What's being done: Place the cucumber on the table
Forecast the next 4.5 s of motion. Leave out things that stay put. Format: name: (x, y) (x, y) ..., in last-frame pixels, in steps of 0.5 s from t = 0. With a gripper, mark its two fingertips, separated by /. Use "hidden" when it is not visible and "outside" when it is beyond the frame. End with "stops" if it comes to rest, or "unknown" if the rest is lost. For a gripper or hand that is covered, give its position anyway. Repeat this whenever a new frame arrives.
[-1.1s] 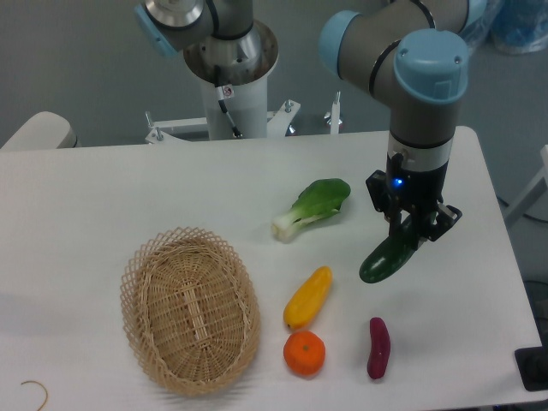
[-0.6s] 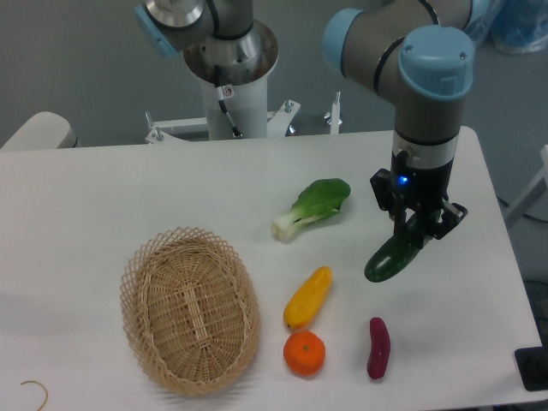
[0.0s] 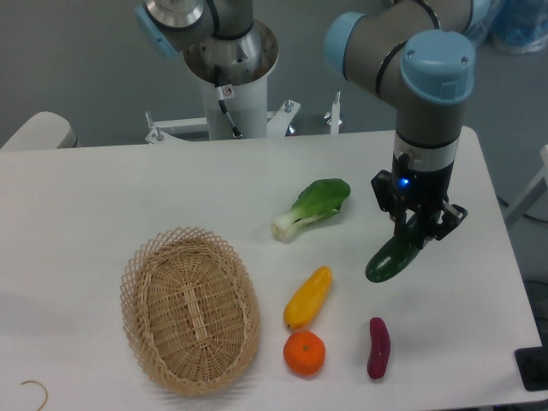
dark green cucumber: (405, 246) (410, 258) (415, 267) (415, 273) (411, 273) stops
gripper: (418, 242)/(406, 236) (420, 252)/(410, 245) (437, 272)/(428, 265) (429, 275)/(421, 267) (424, 272)/(415, 263) (423, 273)/(410, 261) (450, 280)/(413, 251) (465, 274)/(419, 246) (501, 219)/(450, 190) (528, 176)/(485, 143)

